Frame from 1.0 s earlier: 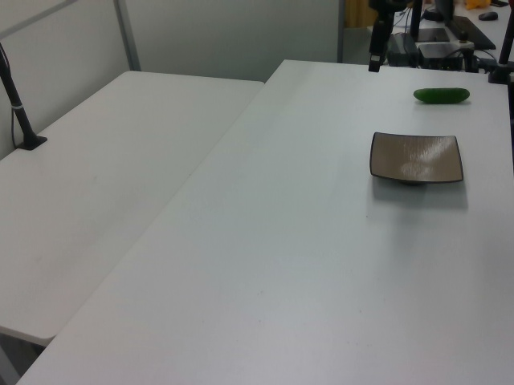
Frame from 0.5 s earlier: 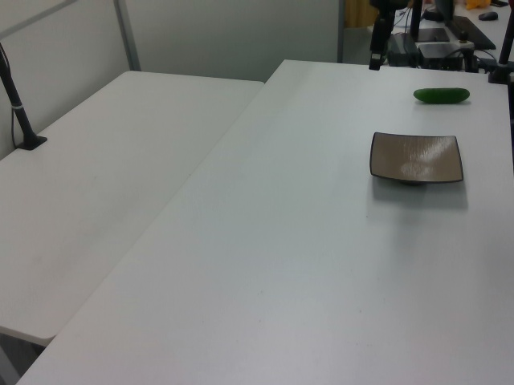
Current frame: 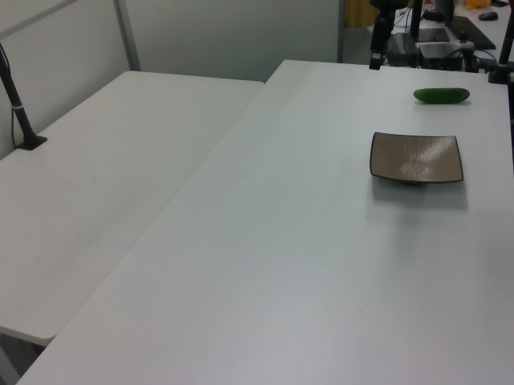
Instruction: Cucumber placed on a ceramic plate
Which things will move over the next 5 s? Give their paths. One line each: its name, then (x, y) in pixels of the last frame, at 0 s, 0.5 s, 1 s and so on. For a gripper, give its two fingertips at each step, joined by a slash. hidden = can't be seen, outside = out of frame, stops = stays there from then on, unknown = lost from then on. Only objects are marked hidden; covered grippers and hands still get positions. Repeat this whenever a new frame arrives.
green cucumber: (442, 95) (442, 95) (442, 95) (442, 95) (442, 95) (442, 95) (442, 95) (442, 95) (442, 95) (443, 80) (438, 56)
gripper: (380, 57)/(375, 71) (388, 56)/(394, 69) (401, 44)/(404, 57) (417, 22)/(417, 36) (428, 35)/(426, 51) (436, 63)/(435, 80) (440, 77)/(440, 95) (441, 88)/(441, 105) (443, 93)/(443, 102) (444, 78)/(445, 87) (438, 56)/(439, 64)

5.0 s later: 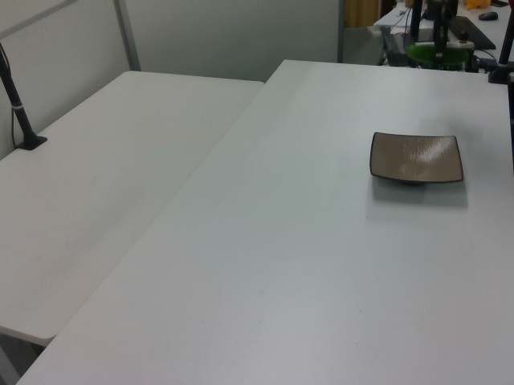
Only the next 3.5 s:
green cucumber: (438, 55) (431, 48) (418, 73) (418, 114) (418, 142) (414, 155) (412, 159) (412, 160)
gripper: (438, 55)/(438, 62) (433, 49)/(434, 55) (416, 78)/(416, 84) (421, 118)/(421, 124) (420, 147)/(420, 154) (413, 158)/(414, 166) (410, 146)/(411, 162) (399, 76)/(398, 90)

